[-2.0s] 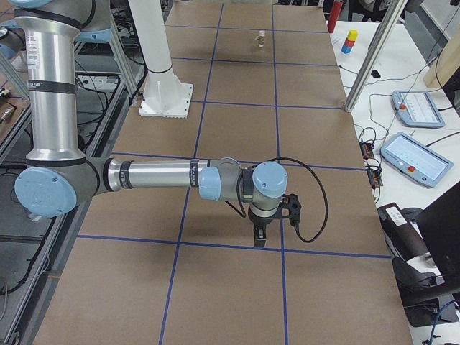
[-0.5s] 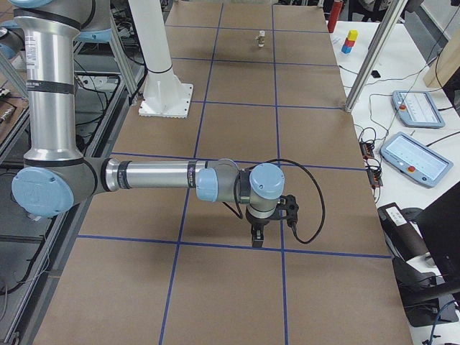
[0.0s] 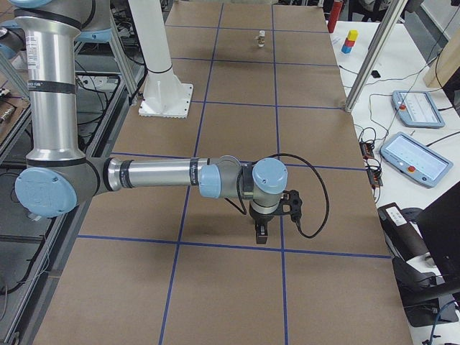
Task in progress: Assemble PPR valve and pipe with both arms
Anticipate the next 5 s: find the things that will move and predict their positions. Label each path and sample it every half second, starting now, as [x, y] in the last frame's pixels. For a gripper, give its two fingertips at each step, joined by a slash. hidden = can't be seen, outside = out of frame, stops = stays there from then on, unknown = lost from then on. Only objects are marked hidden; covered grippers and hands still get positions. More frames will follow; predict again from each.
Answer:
white and brass PPR valve: [261, 39] [261, 39] [261, 39] [261, 39] [261, 39] [261, 39] [261, 39] [261, 39] [261, 39] [263, 44] [266, 51]
robot's left gripper: outside outside outside [258, 7]/[257, 14] [258, 21]/[256, 29] [258, 29]/[256, 37] [258, 31]/[256, 38] [258, 32]/[257, 38] [258, 33]/[257, 38] [258, 34]/[257, 38] [266, 34]/[265, 37]
robot's right gripper: [258, 212]/[260, 238] [260, 210]/[262, 235] [260, 207]/[263, 233] [260, 207]/[262, 232] [260, 207]/[262, 232] [260, 206]/[262, 232] stops

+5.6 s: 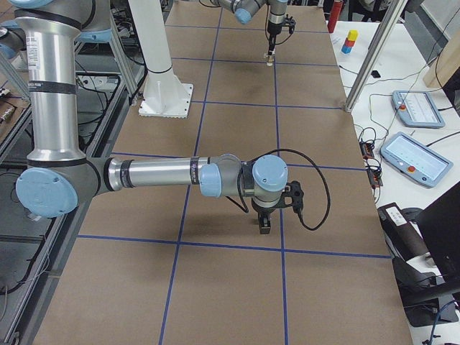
white and brass PPR valve: [270, 58] [268, 72] [266, 86] [264, 97] stops
robot's left gripper: [267, 53]/[267, 57] [268, 73]/[267, 78] [264, 87]/[262, 92] [262, 91]/[261, 96] [261, 92]/[259, 97] [260, 93]/[258, 98] [260, 93]/[258, 99] [261, 89]/[258, 99] [263, 71]/[261, 80] [264, 42]/[261, 50] [264, 36]/[262, 45]
robot's right gripper: [261, 202]/[263, 227] [261, 201]/[263, 226] [261, 201]/[263, 226] [262, 200]/[264, 226] [262, 201]/[264, 226] [261, 201]/[264, 227] [262, 202]/[264, 227] [263, 202]/[265, 227] [264, 202]/[268, 227] [263, 208]/[271, 229] [261, 211]/[269, 232]

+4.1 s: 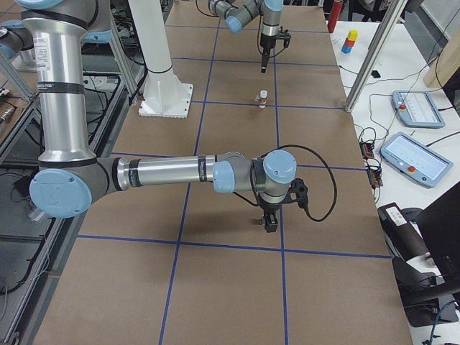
small metal pipe fitting: [264, 221] [264, 221] [264, 221] [264, 221] [264, 221] [264, 221] [264, 221] [269, 187] [277, 141] [285, 96] [277, 92]
robot's left gripper: [263, 65]/[261, 74] [264, 39]/[262, 48] [264, 36]/[262, 45] [264, 36]/[261, 45] [264, 36]/[261, 45] [264, 36]/[261, 45] [263, 36]/[261, 44] [263, 35]/[260, 43] [266, 20]/[261, 29] [266, 6]/[260, 14] [264, 6]/[258, 14]
robot's right gripper: [264, 203]/[268, 227] [263, 210]/[271, 231] [261, 210]/[270, 230] [262, 204]/[269, 223] [261, 206]/[267, 224] [260, 212]/[266, 226] [261, 217]/[263, 223] [272, 205]/[274, 212] [296, 146]/[298, 151] [283, 92]/[283, 96] [266, 78]/[266, 81]

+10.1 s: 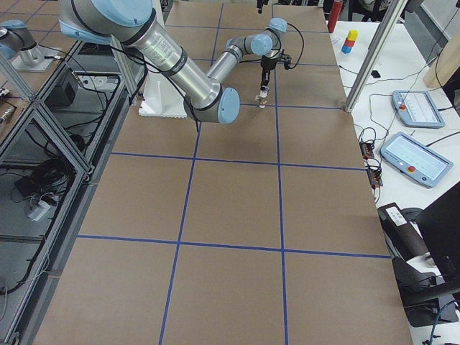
robot's left gripper: [263, 7]/[257, 14] [263, 7]/[257, 14] [263, 7]/[257, 14] [263, 7]/[257, 14] [263, 6]/[257, 14] [263, 4]/[258, 12] outside/[258, 2] outside outside outside outside
robot's right gripper: [262, 87]/[262, 90] [262, 87]/[262, 91] [262, 88]/[262, 91] [262, 88]/[262, 93] [263, 84]/[263, 91] [274, 68]/[273, 80] [278, 99]/[281, 114] [281, 162]/[289, 181] [270, 197]/[277, 220] [263, 218]/[269, 242] [259, 224]/[264, 249]

